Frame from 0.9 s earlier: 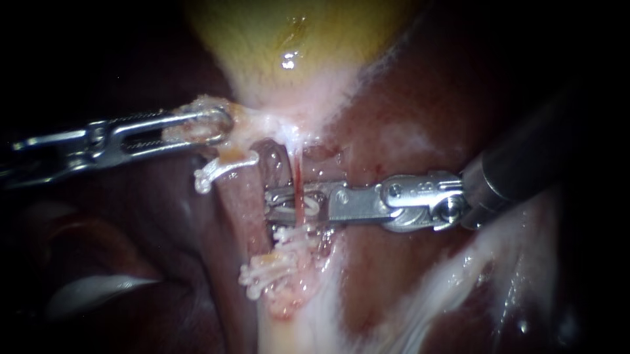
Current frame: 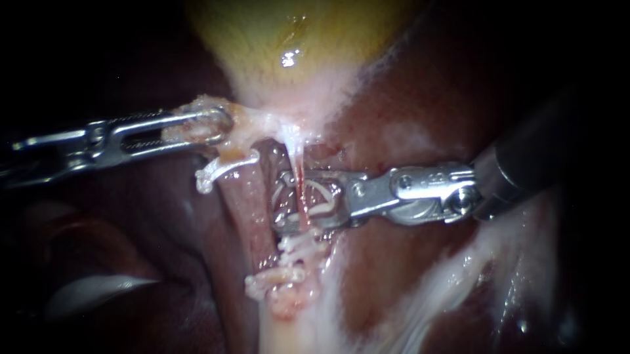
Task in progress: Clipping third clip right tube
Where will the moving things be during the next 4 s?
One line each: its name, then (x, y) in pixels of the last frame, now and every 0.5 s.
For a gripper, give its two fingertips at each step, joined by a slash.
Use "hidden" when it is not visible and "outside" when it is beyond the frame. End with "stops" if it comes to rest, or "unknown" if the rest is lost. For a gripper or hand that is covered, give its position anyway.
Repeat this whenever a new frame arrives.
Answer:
white surgical clip: (306, 198) (335, 190) (349, 186) (335, 189) (313, 191) (299, 194) (296, 193) (293, 189) (290, 183)
right gripper: (281, 178)/(278, 225) (306, 165)/(304, 217) (321, 160)/(319, 212) (307, 166)/(302, 215) (289, 169)/(281, 215) (270, 174)/(266, 218) (265, 172)/(264, 215) (260, 173)/(259, 207) (254, 177)/(252, 194)

